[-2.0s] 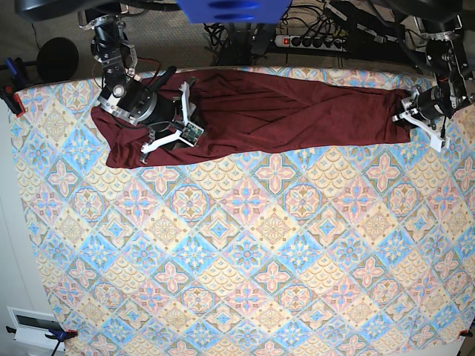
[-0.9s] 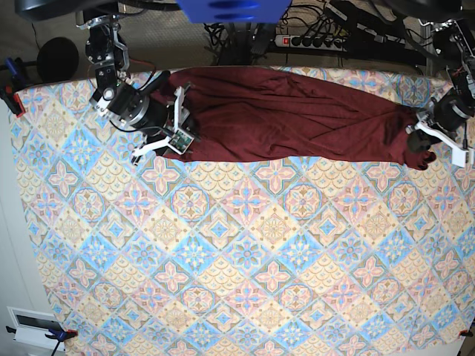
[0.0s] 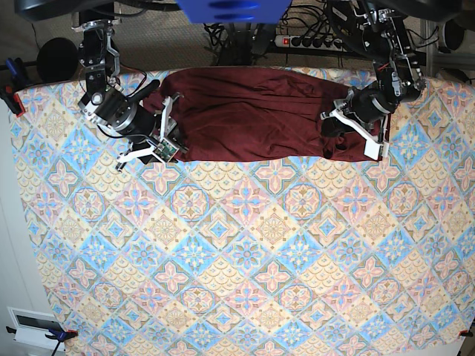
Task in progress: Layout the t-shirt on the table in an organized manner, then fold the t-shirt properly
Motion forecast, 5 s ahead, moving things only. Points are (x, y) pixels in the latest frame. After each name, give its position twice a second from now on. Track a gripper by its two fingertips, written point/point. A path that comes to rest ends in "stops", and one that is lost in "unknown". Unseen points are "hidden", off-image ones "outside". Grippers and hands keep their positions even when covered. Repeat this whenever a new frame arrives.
robot's left gripper: (329, 136)/(325, 136) (311, 127)/(301, 126) (384, 145)/(373, 149) (393, 140)/(382, 145) (390, 143)/(379, 148) stops
robot's right gripper: (179, 149)/(171, 157) (179, 149)/(171, 157) (174, 144)/(167, 152) (133, 135)/(117, 145) (144, 121)/(130, 127) (167, 130)/(156, 134) (180, 122)/(170, 127) (193, 117)/(182, 122) (179, 123)/(168, 127) (178, 116)/(167, 121) (205, 111)/(195, 117)

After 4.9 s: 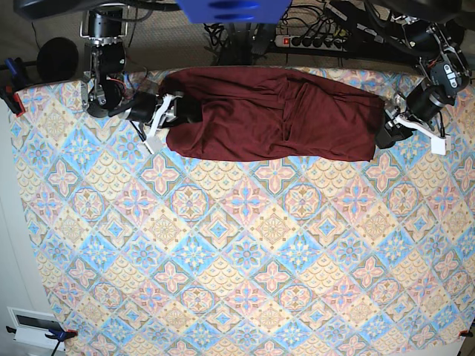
maroon t-shirt: (265, 116) (250, 120) (235, 124) (234, 127) (236, 130) (239, 133) (250, 135) (257, 136) stops
robot's left gripper: (390, 144)/(379, 148) (390, 144)/(380, 149) (390, 145)/(379, 150) (382, 143)/(372, 149) (381, 143)/(371, 148) (382, 142)/(372, 147) (381, 142)/(371, 148) (381, 143)/(371, 148) (368, 143)/(357, 147) (362, 141)/(351, 145) (362, 141)/(351, 145)
robot's right gripper: (203, 111)/(192, 117) (202, 112)/(200, 113) (161, 139)/(159, 139) (128, 172)/(125, 173) (171, 170)/(169, 171) (220, 162)/(218, 164) (252, 157)/(250, 159) (289, 128)/(285, 135) (251, 123)/(246, 130) (224, 140)/(221, 142) (288, 101)/(287, 103)

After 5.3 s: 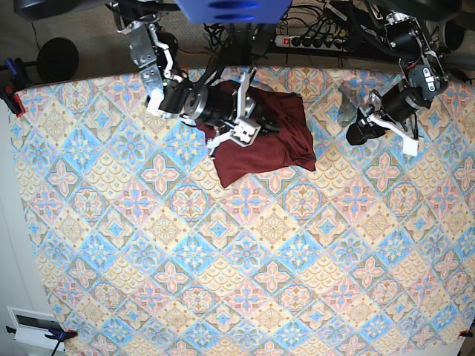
maroon t-shirt: (258, 134) (256, 132) (254, 130) (256, 128) (258, 126) (261, 124) (263, 122) (262, 122) (256, 127) (244, 137) (235, 145)
robot's left gripper: (362, 141)/(351, 145) (362, 141)/(350, 144) (361, 141)/(350, 145) (315, 122)/(311, 121) (279, 115)/(278, 115) (302, 103)/(301, 103) (306, 110)/(305, 109) (275, 88)/(274, 88) (275, 117)/(274, 117) (259, 160)/(258, 160) (265, 172)/(265, 172)
robot's right gripper: (273, 124)/(272, 126) (239, 116)/(238, 118) (281, 81)/(280, 82) (243, 124)/(242, 126) (230, 159)/(229, 161) (237, 158)/(236, 159) (244, 174)/(242, 176) (247, 172)/(247, 173) (218, 162)/(218, 164) (194, 129)/(194, 129) (172, 139)/(172, 139)

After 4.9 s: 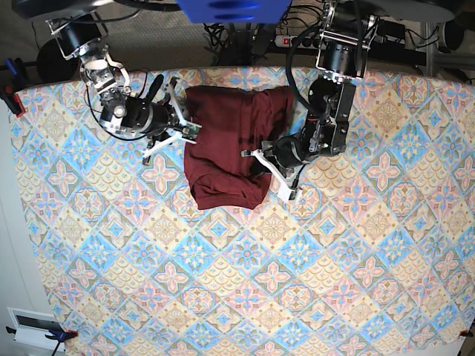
maroon t-shirt: (235, 145) (235, 145) (237, 150) (240, 158) (241, 159) (240, 161) (217, 169) (157, 180) (141, 181) stops
robot's left gripper: (255, 172)/(254, 172) (282, 150)/(282, 150) (285, 135)/(284, 135) (284, 135)/(283, 135) (342, 155)/(341, 155) (346, 154)/(345, 154) (346, 152)/(346, 152) (346, 151)/(345, 151) (345, 151)/(344, 151) (344, 147)/(344, 147) (343, 143)/(343, 143)
robot's right gripper: (178, 131)/(178, 131) (211, 165)/(211, 165) (214, 171)/(214, 171) (199, 210)/(199, 210) (252, 157)/(252, 158) (279, 112)/(279, 112) (235, 150)/(235, 150) (174, 165)/(174, 165) (161, 172)/(161, 172) (159, 169)/(159, 169) (132, 155)/(132, 155)

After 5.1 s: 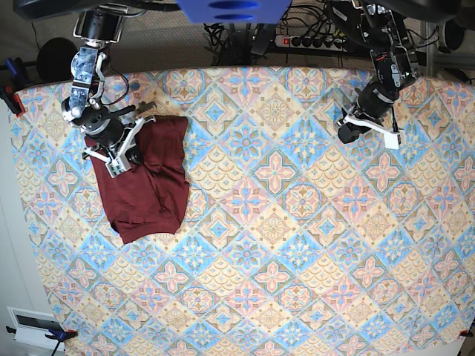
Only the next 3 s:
robot's left gripper: (343, 144)/(343, 144) (346, 151)/(346, 151) (391, 110)/(390, 110) (397, 38)/(397, 39) (362, 13)/(361, 13) (314, 7)/(314, 7) (304, 21)/(303, 21)
robot's right gripper: (139, 155)/(139, 155) (147, 167)/(147, 167) (126, 107)/(126, 107) (111, 39)/(111, 39) outside (160, 10)/(160, 10) (151, 21)/(151, 21)

